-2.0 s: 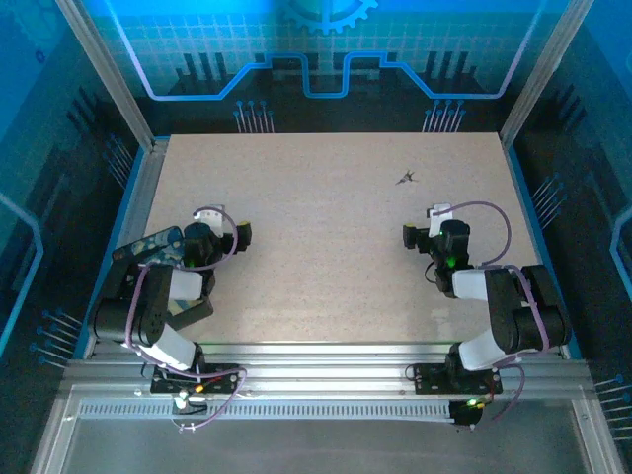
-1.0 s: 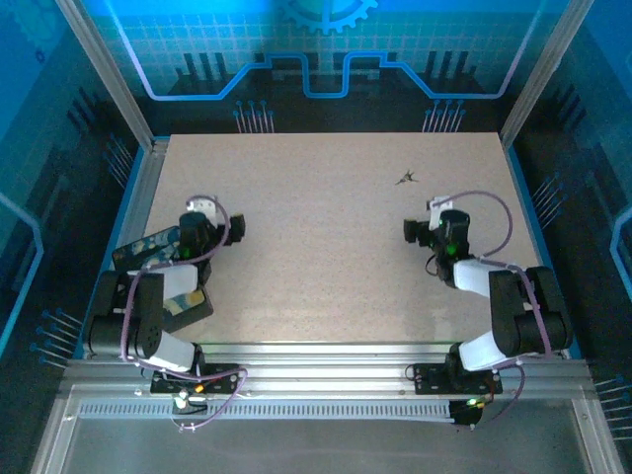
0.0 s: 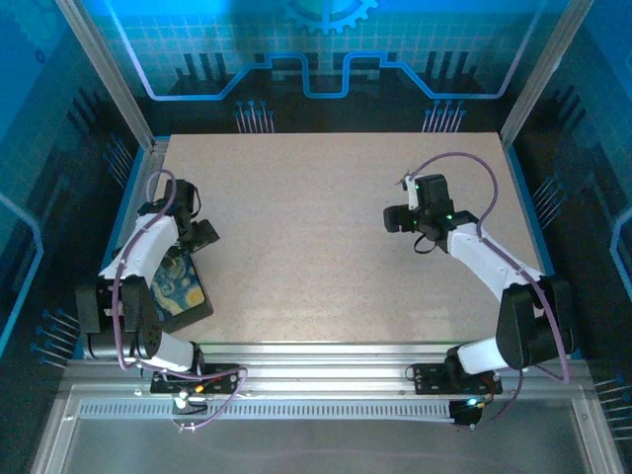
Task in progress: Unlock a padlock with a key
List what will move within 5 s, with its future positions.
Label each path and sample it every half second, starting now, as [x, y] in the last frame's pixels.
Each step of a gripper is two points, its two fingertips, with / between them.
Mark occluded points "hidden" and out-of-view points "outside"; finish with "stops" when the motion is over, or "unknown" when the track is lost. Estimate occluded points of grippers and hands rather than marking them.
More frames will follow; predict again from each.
Starry Night tin box: [164, 279] [213, 267] [247, 256] [277, 245] [310, 228] [347, 204] [334, 206] [321, 207] [306, 220] stops
robot's left gripper: [171, 256]/[204, 240] [216, 238]/[250, 232] [301, 211]/[335, 213] [234, 244]/[270, 243] [286, 263]/[319, 261] [341, 223]/[373, 219] [268, 176]/[300, 169] [276, 205]/[306, 200] [272, 249]/[303, 244] [269, 246]/[301, 242] [254, 225]/[288, 222]
robot's right gripper: [390, 215]/[420, 212] [393, 210]/[424, 209] [391, 212]/[420, 211] [385, 216]/[414, 216] [385, 223]/[413, 225] [393, 218]/[416, 228] [371, 202]/[389, 215] [348, 197]/[366, 206] [318, 195]/[338, 198] [329, 185]/[352, 186] [402, 166]/[417, 169]

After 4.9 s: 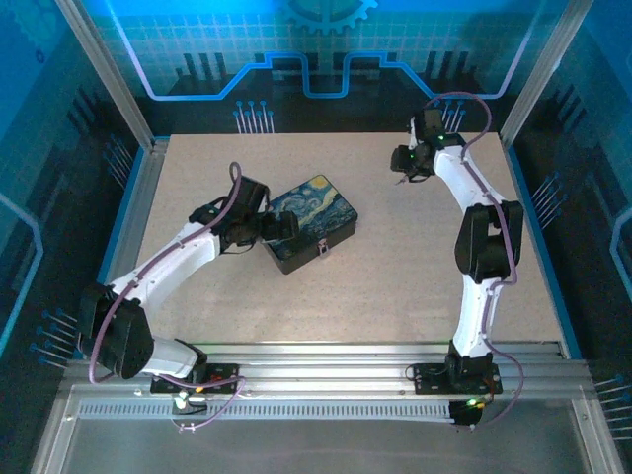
small keys on a ring: [407, 178] [407, 178] [407, 178] [408, 182] [409, 202] [398, 214] [383, 234] [364, 233] [349, 229] [343, 228] [339, 228]
robot's left gripper: [256, 228]/[290, 224] [253, 210]/[288, 207] [251, 208]/[286, 207] [250, 208]/[286, 207] [252, 208]/[288, 208] [283, 219]/[317, 216] [299, 221]/[330, 214] [318, 232]/[345, 222] [327, 223]/[345, 214] [326, 219]/[339, 212] [331, 217]/[336, 215]
robot's right gripper: [396, 165]/[412, 168] [400, 175]/[415, 176] [401, 178]/[415, 178] [402, 179]/[410, 179] [409, 195]/[410, 195] [401, 215]/[401, 215] [382, 227]/[383, 227] [369, 226]/[369, 226] [349, 222]/[349, 222] [342, 221]/[342, 221] [340, 221]/[340, 221]

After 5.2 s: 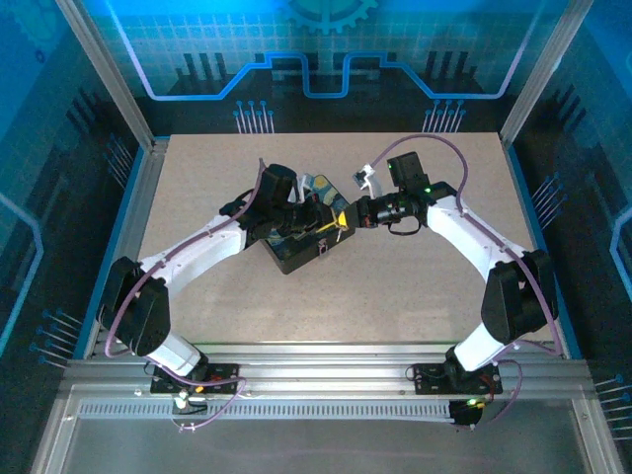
small keys on a ring: [339, 228] [336, 230] [339, 229] [344, 228] [341, 229] [338, 234] [334, 240] [331, 243] [332, 238] [335, 227] [334, 214]
robot's left gripper: [334, 216]/[334, 215] [332, 219]/[333, 219] [340, 216]/[340, 216] [343, 213]/[344, 213] [339, 211]/[344, 212] [329, 215]/[335, 217] [318, 224]/[325, 226] [324, 230]/[328, 232] [328, 228]/[328, 228] [332, 216]/[332, 216] [328, 204]/[328, 204]
robot's right gripper: [340, 221]/[340, 221] [349, 218]/[356, 219] [347, 228]/[348, 226] [344, 229]/[344, 228] [342, 227]/[342, 227] [337, 234]/[337, 234] [335, 239]/[335, 239] [332, 238]/[332, 238] [331, 239]/[332, 237] [346, 214]/[349, 214] [339, 205]/[341, 207]

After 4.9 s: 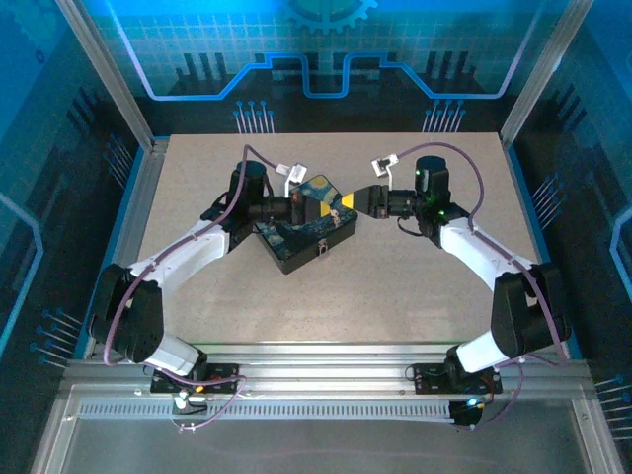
small keys on a ring: [334, 214] [335, 213] [334, 212] [338, 214] [343, 217] [350, 220] [364, 222] [378, 225] [378, 226] [379, 231] [382, 232]
robot's left gripper: [328, 205]/[328, 205] [329, 201]/[329, 201] [327, 199]/[327, 199] [326, 197]/[326, 197] [323, 196]/[326, 196] [301, 223]/[317, 219] [314, 262]/[335, 257] [317, 250]/[334, 244] [316, 247]/[323, 244] [320, 236]/[323, 236] [315, 247]/[337, 243]
robot's right gripper: [343, 202]/[345, 204] [335, 208]/[337, 209] [334, 205]/[335, 207] [331, 207]/[332, 208] [332, 207]/[332, 207] [356, 218]/[356, 218] [376, 222]/[376, 222] [380, 223]/[380, 223] [379, 224]/[379, 224] [380, 229]/[380, 229] [382, 230]/[382, 230]

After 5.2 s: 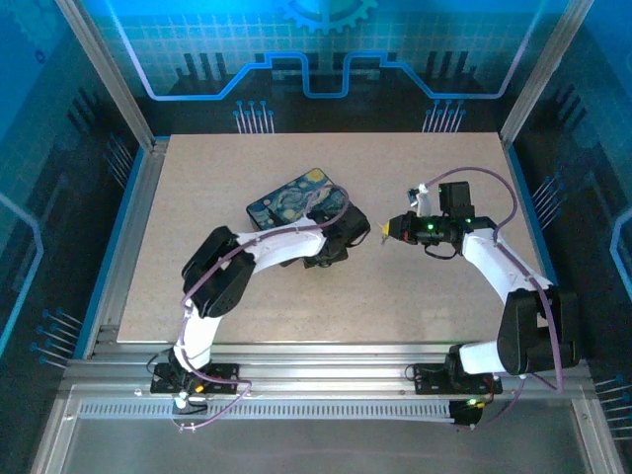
Starry Night tin box: [300, 216] [300, 215] [298, 212] [296, 209] [295, 211] [300, 219] [305, 233] [310, 235] [318, 229] [331, 225] [331, 225]
small metal padlock: hidden hidden hidden hidden hidden [305, 237] [307, 233] [311, 226] [320, 217] [337, 210] [337, 210]
small keys on a ring: [383, 232] [385, 234] [384, 235] [383, 236] [381, 238] [379, 242] [378, 244] [370, 244] [357, 243] [346, 236] [359, 231]
robot's left gripper: [311, 253]/[332, 248] [314, 244]/[330, 239] [317, 238]/[330, 232] [314, 236]/[322, 233] [307, 239]/[316, 237] [303, 242]/[313, 240] [300, 238]/[309, 235] [305, 227]/[314, 223] [317, 218]/[325, 214] [328, 210]/[329, 210] [311, 186]/[326, 195]
robot's right gripper: [385, 230]/[385, 230] [386, 230]/[386, 230] [385, 232]/[385, 232] [383, 233]/[384, 233] [378, 235]/[378, 235] [380, 240]/[380, 240] [377, 242]/[377, 242] [378, 241]/[378, 241] [352, 245]/[352, 245] [345, 231]/[345, 231] [365, 226]/[365, 226]

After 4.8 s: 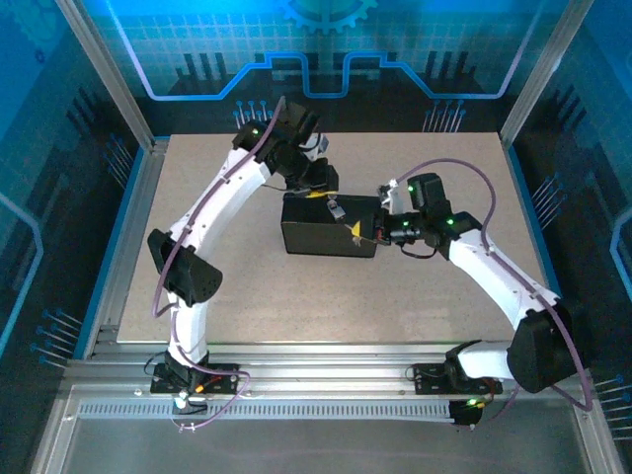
small keys on a ring: [354, 233] [366, 228] [369, 230] [368, 230] [367, 230] [366, 228] [367, 224] [367, 221] stops
robot's left gripper: [321, 189]/[332, 188] [324, 188]/[326, 210] [341, 191]/[332, 212] [341, 197]/[331, 216] [345, 205]/[335, 222] [344, 208]/[340, 216] [346, 206]/[342, 214] [346, 203]/[343, 211] [349, 196]/[347, 203] [351, 195]/[346, 212] [347, 203]/[344, 214]
robot's right gripper: [355, 232]/[355, 232] [368, 227]/[368, 227] [370, 228]/[370, 228] [368, 229]/[368, 229] [368, 228]/[368, 228] [367, 225]/[367, 225] [367, 222]/[367, 222] [370, 217]/[370, 217] stops

